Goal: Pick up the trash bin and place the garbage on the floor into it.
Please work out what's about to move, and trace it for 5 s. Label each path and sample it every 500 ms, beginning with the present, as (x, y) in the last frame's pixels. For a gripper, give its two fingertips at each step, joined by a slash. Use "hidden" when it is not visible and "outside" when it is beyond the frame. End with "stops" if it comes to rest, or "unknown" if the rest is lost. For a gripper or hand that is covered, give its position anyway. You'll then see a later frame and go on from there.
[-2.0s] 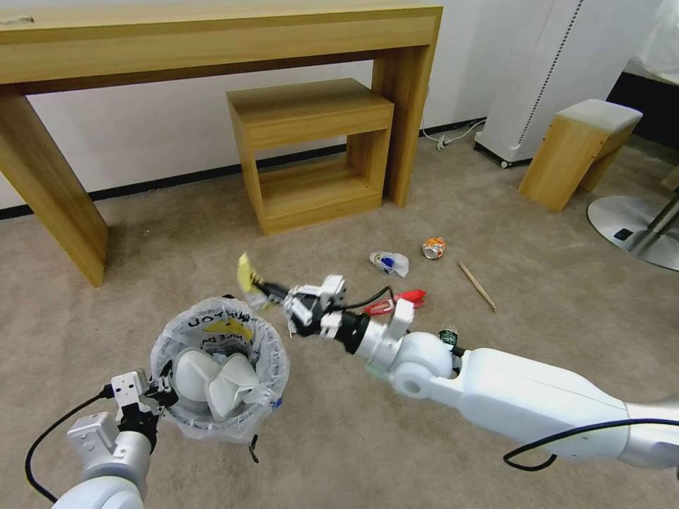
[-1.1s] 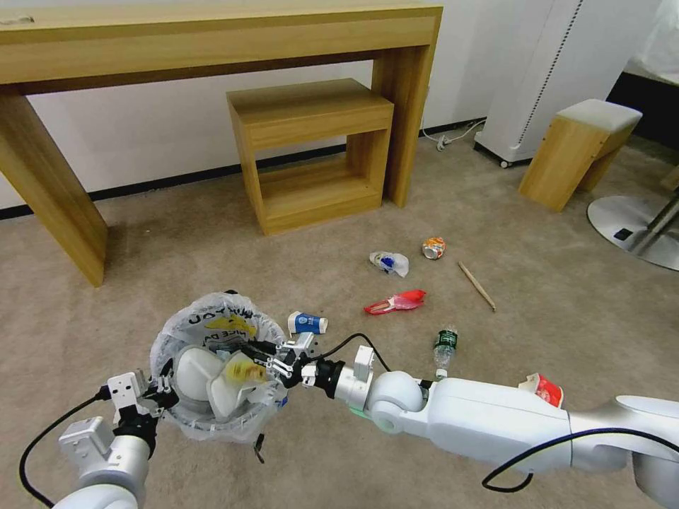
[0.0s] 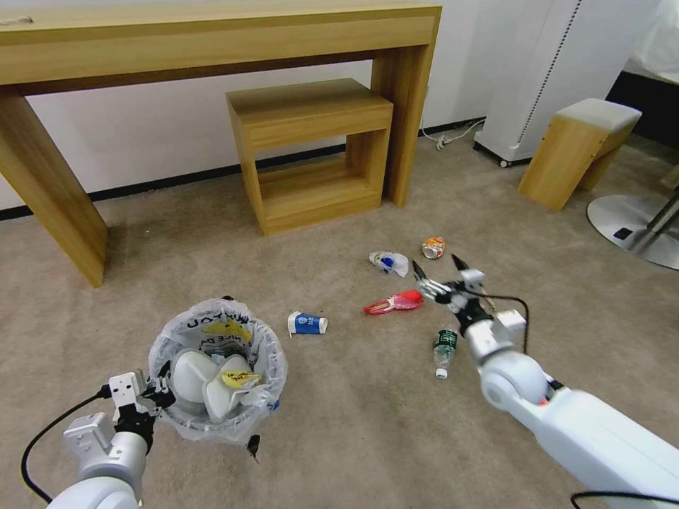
trash bin with white bag: (217, 371) (219, 373) (220, 373) (217, 369) (205, 359) (180, 357) (172, 357) (170, 359) (173, 361) (177, 362) (182, 365)
yellow wrapper: (240, 380) (241, 382) (242, 381) (239, 378) (227, 369) (205, 367) (198, 367) (197, 368) (199, 370) (204, 372) (208, 375)
plastic bottle with green label: (445, 351) (445, 351) (446, 355) (449, 367) (451, 377) (455, 387) (458, 398) (462, 408) (464, 414) stops
blue paper cup: (307, 324) (307, 325) (307, 327) (306, 337) (306, 345) (306, 354) (306, 364) (305, 371) stops
red wrapper: (396, 302) (396, 303) (396, 306) (398, 314) (400, 321) (402, 330) (404, 338) (405, 344) stops
robot's left gripper: (168, 366)/(169, 365) (170, 367)/(171, 367) (170, 367)/(171, 367) (170, 365)/(171, 364) (155, 354)/(156, 354) (125, 356)/(126, 356) (117, 358)/(118, 358) (114, 363)/(115, 363) (117, 361)/(118, 361) (124, 362)/(125, 362) (131, 366)/(132, 366)
robot's right gripper: (454, 257)/(415, 263) (487, 274)/(446, 281) (481, 274)/(440, 281) (478, 271)/(437, 280) (480, 269)/(439, 278) (480, 266)/(439, 275) (477, 270)/(437, 278) (475, 273)/(435, 281) (457, 274)/(418, 284) (467, 289)/(427, 293) (504, 362)/(462, 354)

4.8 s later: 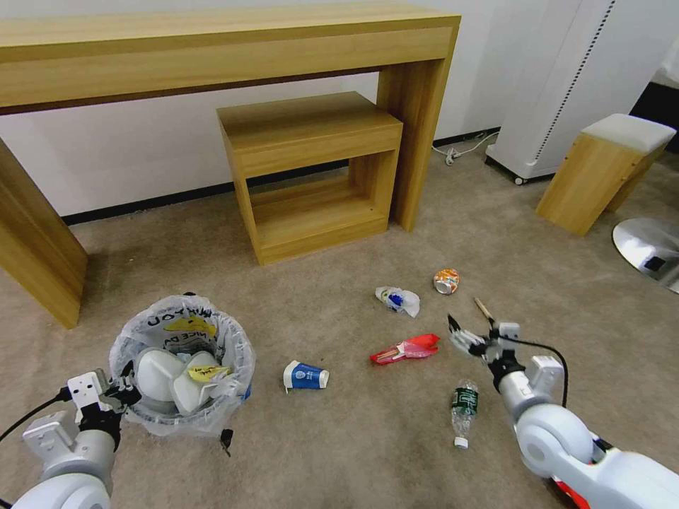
trash bin with white bag: (182, 365) (181, 366) (182, 365) (183, 363) (185, 361) (191, 364) (196, 364) (199, 364) stops
yellow wrapper: (208, 375) (207, 375) (208, 374) (209, 372) (211, 371) (216, 374) (221, 373) stops
plastic bottle with green label: (464, 414) (464, 414) (464, 414) (464, 412) (457, 394) (396, 296) (299, 272) (242, 304) (225, 340) (219, 355) (223, 356)
robot's left gripper: (131, 366)/(132, 366) (130, 367)/(131, 367) (132, 366)/(133, 366) (132, 364)/(133, 363) (133, 362)/(134, 362) (138, 364)/(139, 364) (146, 361)/(147, 361) stops
robot's right gripper: (491, 322)/(451, 319) (520, 405)/(475, 395) (498, 421)/(457, 411) (484, 418)/(453, 412) (473, 407)/(461, 405) (425, 304)/(421, 305) (284, 267)/(281, 270) (244, 317)/(242, 321) (236, 327)/(225, 341) (247, 302)/(218, 337) (316, 273)/(284, 296)

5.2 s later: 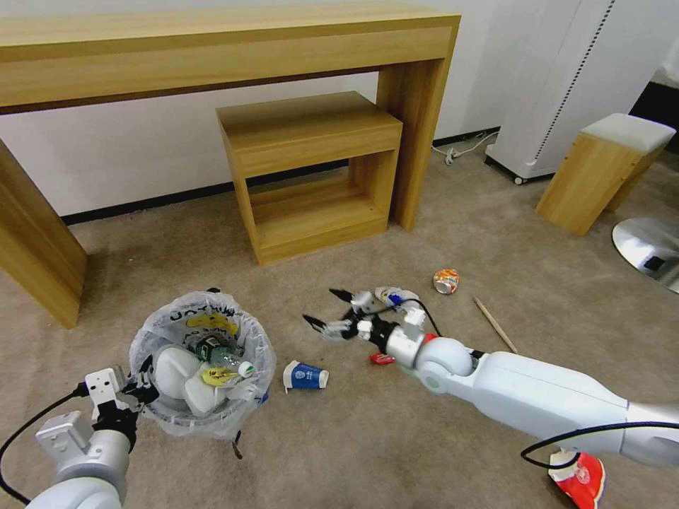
blue paper cup: (306, 375) (306, 375) (306, 375) (306, 375) (301, 377) (294, 379) (289, 381) (283, 391) (278, 403) stops
robot's right gripper: (335, 298)/(310, 324) (352, 331)/(336, 361) (329, 352)/(317, 381) (327, 366)/(317, 391) (327, 378)/(323, 388) (319, 374)/(319, 374) (309, 370)/(304, 383) (302, 369)/(291, 400) (294, 372)/(284, 400) (290, 387)/(288, 396) (289, 396)/(289, 396)

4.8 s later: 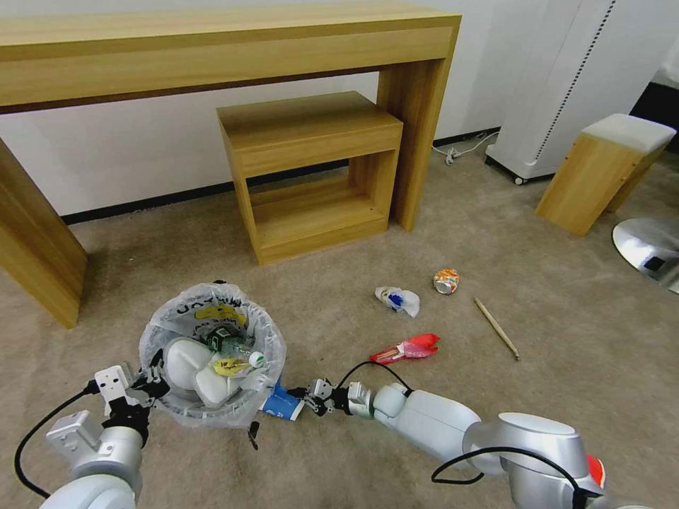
trash bin with white bag: (212, 355) (209, 358) (209, 361) (209, 363) (211, 360) (213, 360) (214, 359) (211, 361) (212, 367) (219, 371) (220, 366)
yellow wrapper: (230, 367) (227, 370) (226, 373) (226, 375) (229, 372) (231, 372) (232, 371) (229, 373) (229, 378) (235, 382) (238, 377)
plastic bottle with green label: (233, 347) (230, 349) (229, 352) (228, 353) (231, 350) (233, 350) (234, 348) (231, 351) (231, 358) (238, 362) (241, 357)
blue paper cup: (281, 401) (280, 400) (281, 399) (281, 398) (281, 398) (281, 398) (280, 398) (286, 393) (309, 368) (320, 314) (237, 317)
robot's left gripper: (161, 354)/(162, 354) (159, 356)/(160, 356) (158, 362)/(159, 362) (159, 362)/(160, 362) (160, 360)/(161, 359) (162, 360)/(163, 360) (163, 359)/(164, 358) (160, 360)/(161, 360) (159, 366)/(160, 365) (170, 367)/(171, 366) (170, 361)/(171, 360)
robot's right gripper: (290, 393)/(290, 393) (288, 394)/(288, 394) (303, 374)/(303, 374) (302, 369)/(296, 384) (307, 373)/(296, 408) (304, 385)/(295, 418) (302, 394)/(298, 410) (303, 400)/(303, 400) (347, 377)/(346, 377) (352, 324)/(352, 324) (271, 318)/(271, 319)

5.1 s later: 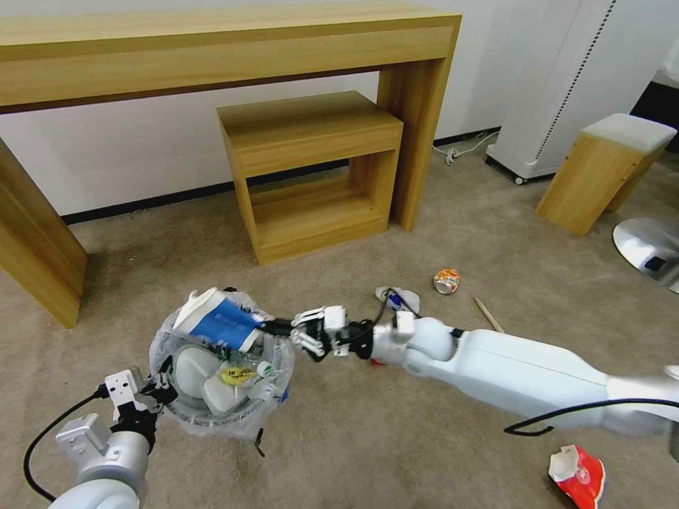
blue paper cup: (219, 320) (198, 345) (208, 363) (217, 382) (220, 388) (223, 391) stops
red wrapper: (406, 349) (406, 349) (406, 349) (406, 349) (406, 349) (403, 348) (387, 346) (376, 345) (376, 345) (376, 355) (376, 365)
robot's right gripper: (259, 329)/(259, 330) (238, 348)/(237, 353) (255, 303)/(244, 337) (359, 220)/(324, 243) (475, 234)/(432, 242) (496, 251)/(452, 256) (497, 253)/(453, 260) (500, 249)/(454, 257) (499, 251)/(454, 259) (494, 252)/(451, 260) (490, 250)/(448, 259)

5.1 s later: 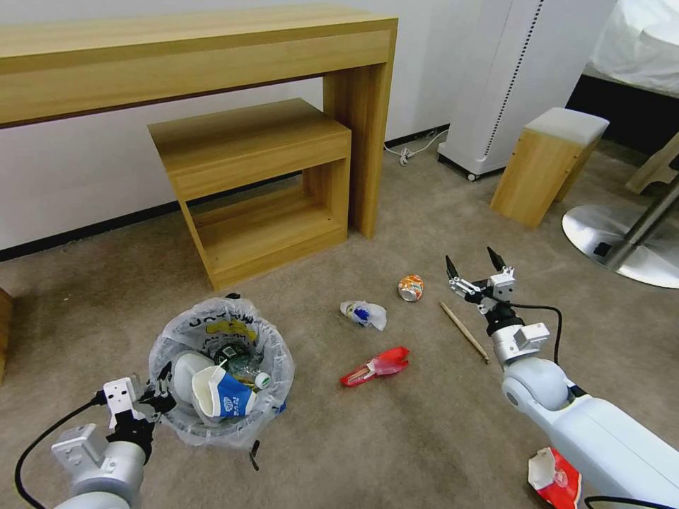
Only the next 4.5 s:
robot's right gripper: (489, 249)/(447, 258) (484, 249)/(441, 259) (450, 261)/(419, 288) (433, 320)/(415, 351) (401, 346)/(389, 378) (383, 355)/(372, 387) (377, 361)/(367, 387) (376, 368)/(373, 377) (382, 373)/(382, 373) (381, 360)/(381, 361)

